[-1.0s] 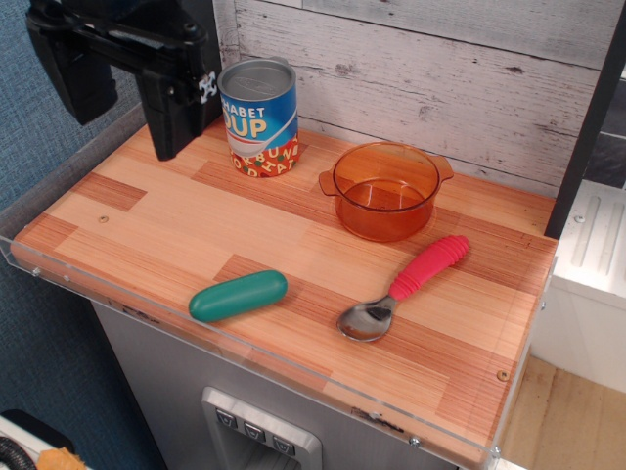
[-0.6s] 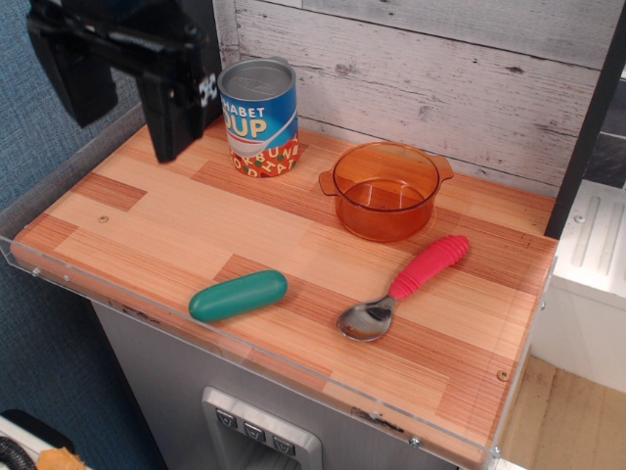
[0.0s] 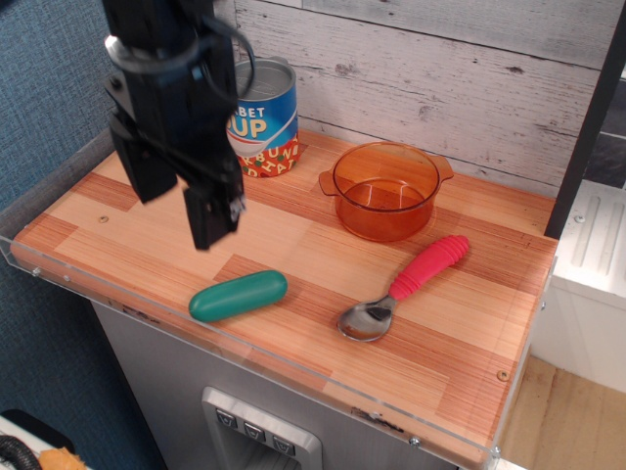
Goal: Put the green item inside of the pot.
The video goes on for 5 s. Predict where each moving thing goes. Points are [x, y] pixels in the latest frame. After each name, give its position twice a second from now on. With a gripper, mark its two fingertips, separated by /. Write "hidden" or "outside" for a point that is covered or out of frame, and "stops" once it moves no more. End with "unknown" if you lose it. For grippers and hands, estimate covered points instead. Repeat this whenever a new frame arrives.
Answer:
green toy cucumber: [238, 296] [238, 296] [238, 296] [238, 297] [238, 297] [239, 281] [250, 218] [321, 162] [369, 147] [372, 152] [378, 166]
black robot gripper: [159, 192]/[204, 243] [197, 233]/[235, 283] [225, 267]/[256, 320] [224, 287]/[249, 334] [221, 299]/[240, 331] [219, 280]/[238, 310] [229, 215]/[251, 248] [294, 171]/[319, 194] [340, 159]/[366, 180] [342, 163]/[368, 185] [345, 174]/[375, 196]

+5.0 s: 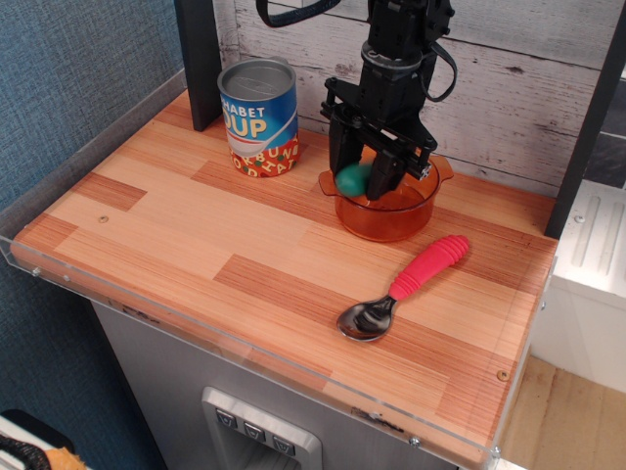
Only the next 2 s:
green toy cucumber: [378, 166] [379, 184] stops
black robot gripper: [345, 174]/[375, 196] [336, 152]/[381, 184] [315, 130]/[364, 164] [286, 129]/[338, 169] [286, 150]/[342, 198]

